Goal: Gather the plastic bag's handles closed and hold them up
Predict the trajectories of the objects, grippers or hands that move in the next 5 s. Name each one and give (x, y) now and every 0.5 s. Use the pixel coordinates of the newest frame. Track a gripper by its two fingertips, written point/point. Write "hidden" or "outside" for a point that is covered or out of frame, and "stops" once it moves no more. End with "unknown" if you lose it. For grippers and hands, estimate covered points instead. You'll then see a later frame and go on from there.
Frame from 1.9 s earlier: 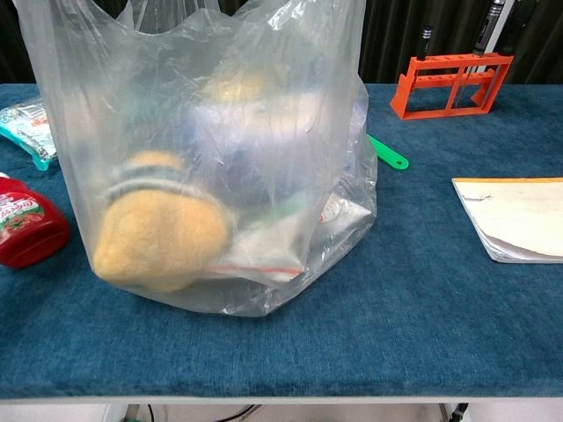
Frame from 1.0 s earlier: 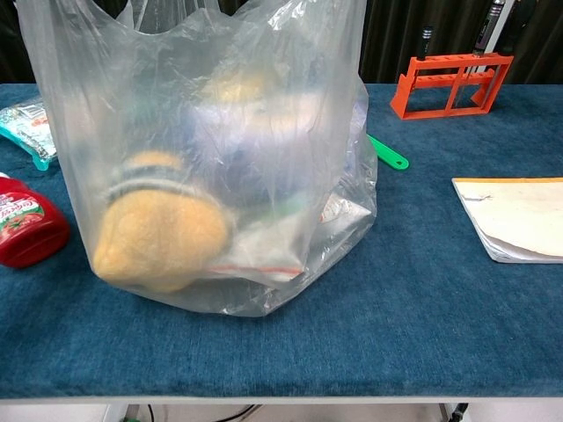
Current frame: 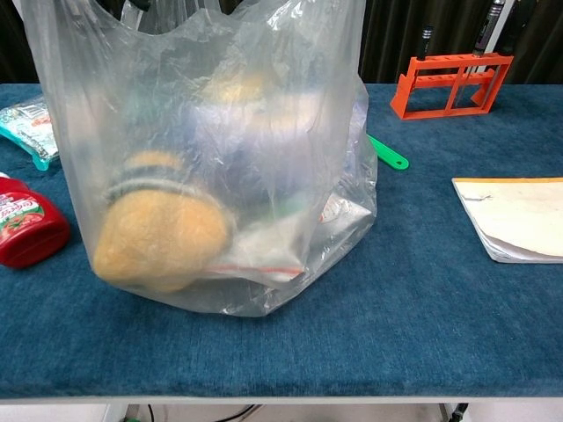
clear plastic bag filled with items: (213, 148) (217, 149) (219, 150) (220, 151) (217, 150) (216, 149) (216, 149) (216, 149) (220, 149) (225, 152) (226, 154)
left gripper: (143, 11)/(148, 6) (125, 4)/(133, 2) (142, 18)/(156, 15) outside (143, 11)/(155, 8) (143, 11)/(153, 7) (140, 5)/(149, 2) outside outside outside outside

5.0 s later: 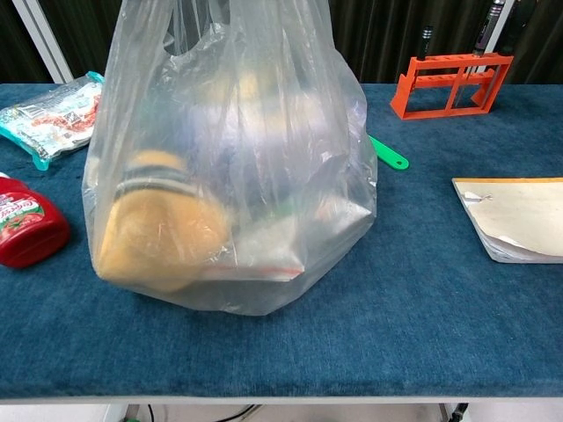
clear plastic bag filled with items: (226, 154) (225, 147) (229, 142) (226, 137) (233, 140) (236, 142) (236, 141) (239, 140) (243, 139) (247, 138) (248, 135)

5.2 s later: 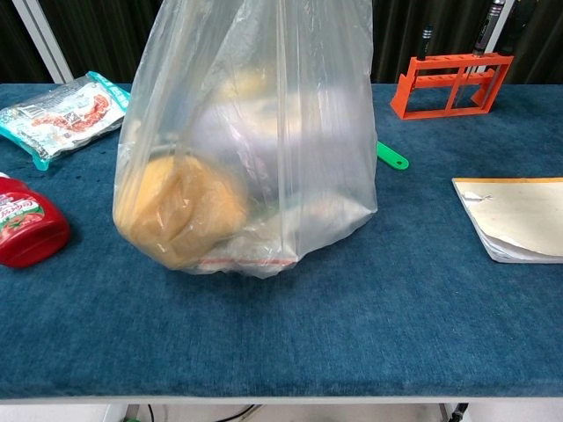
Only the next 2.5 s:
clear plastic bag filled with items: (248, 134) (252, 134) (242, 134) (245, 136) (238, 121) (220, 94)

